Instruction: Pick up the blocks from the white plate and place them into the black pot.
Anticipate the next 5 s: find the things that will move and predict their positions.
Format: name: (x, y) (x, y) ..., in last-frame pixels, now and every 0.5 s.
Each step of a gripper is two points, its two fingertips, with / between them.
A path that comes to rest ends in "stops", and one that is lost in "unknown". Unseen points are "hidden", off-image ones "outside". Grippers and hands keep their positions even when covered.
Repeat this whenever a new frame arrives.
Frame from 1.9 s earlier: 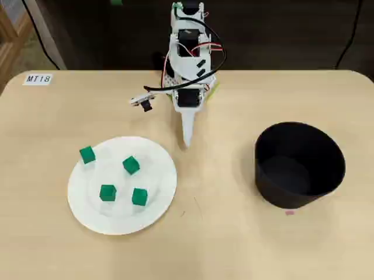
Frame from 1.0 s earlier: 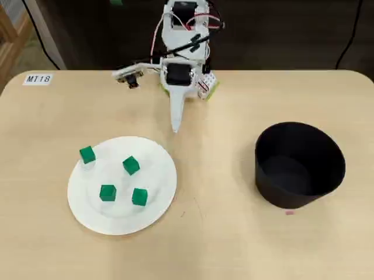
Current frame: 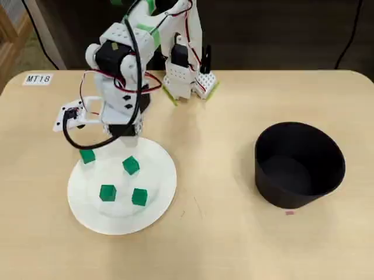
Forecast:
green cube: (108, 193) (108, 193) (108, 193) (108, 193) (108, 193) (109, 191) (100, 194) (240, 110) (304, 135) (297, 176) (300, 184)
gripper: (133, 142)/(133, 143) (113, 150)/(103, 185) (114, 165)/(102, 205) (114, 174)/(103, 212) (116, 183)/(106, 218) (114, 187)/(110, 195) (103, 194)/(98, 203) (235, 126)/(240, 127) (304, 138)/(314, 140) (301, 157)/(311, 160) (286, 157)/(288, 158)

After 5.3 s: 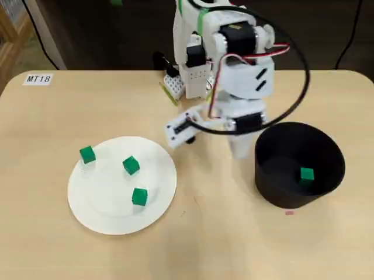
green cube: (131, 165) (131, 165) (131, 165) (131, 165) (131, 166) (130, 167) (139, 163) (193, 152) (246, 141) (285, 144) (302, 165)
gripper: (236, 160)/(236, 160) (146, 134)/(146, 134) (142, 143)/(141, 144) (142, 147)/(118, 164) (138, 159)/(116, 176) (136, 169)/(120, 182) (134, 169)/(127, 174) (112, 177)/(103, 181) (222, 159)/(222, 164) (318, 128)/(328, 129) (316, 146)/(329, 148)

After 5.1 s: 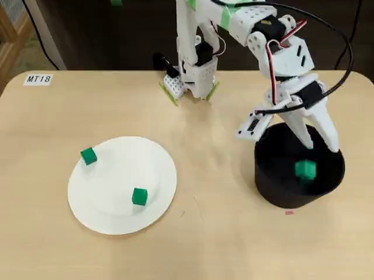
green cube: (306, 170) (282, 187) stops
green cube: (88, 156) (88, 156) (88, 156) (88, 156) (88, 156) (88, 156) (88, 156) (89, 156) (87, 159) (181, 176) (253, 178)
gripper: (314, 148)/(337, 151) (254, 163)/(254, 163) (134, 155)/(134, 155) (110, 133)/(110, 133) (98, 139)/(74, 153) (98, 147)/(72, 165) (100, 150)/(77, 168) (100, 154)/(83, 168) (95, 159)/(87, 165) (115, 213)/(108, 222) (260, 177)/(268, 181)

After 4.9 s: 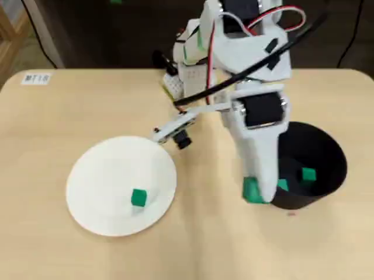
green cube: (280, 185) (280, 185) (280, 185) (279, 185) (274, 184) stops
green cube: (257, 190) (239, 129) (289, 135) (303, 154) (308, 188) (304, 188) stops
gripper: (255, 193)/(262, 199) (246, 134)/(253, 137) (294, 137)/(303, 139) (302, 147)/(311, 149) (297, 149)/(321, 155) (218, 166)/(218, 166) (169, 156)/(169, 156) (144, 164)/(144, 164) (154, 173)/(145, 188) (145, 175)/(130, 199) (145, 182)/(132, 207)

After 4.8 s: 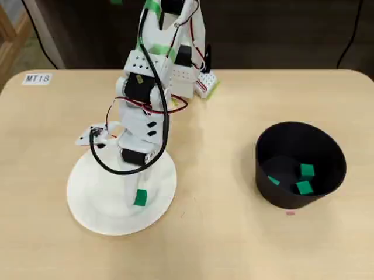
green cube: (304, 188) (304, 188) (304, 188) (304, 188) (304, 188) (304, 188) (304, 188) (305, 187) (310, 183) stops
green cube: (140, 197) (140, 197) (140, 195) (139, 195) (170, 203) (270, 163) (293, 148) (291, 152) (285, 186) stops
gripper: (145, 179)/(132, 204) (145, 183)/(133, 211) (146, 188)/(134, 216) (143, 191)/(139, 200) (150, 209)/(148, 216) (286, 166)/(293, 165) (300, 149)/(308, 148) (296, 147)/(311, 147) (283, 151)/(283, 151) (202, 156)/(202, 156) (191, 147)/(191, 147)

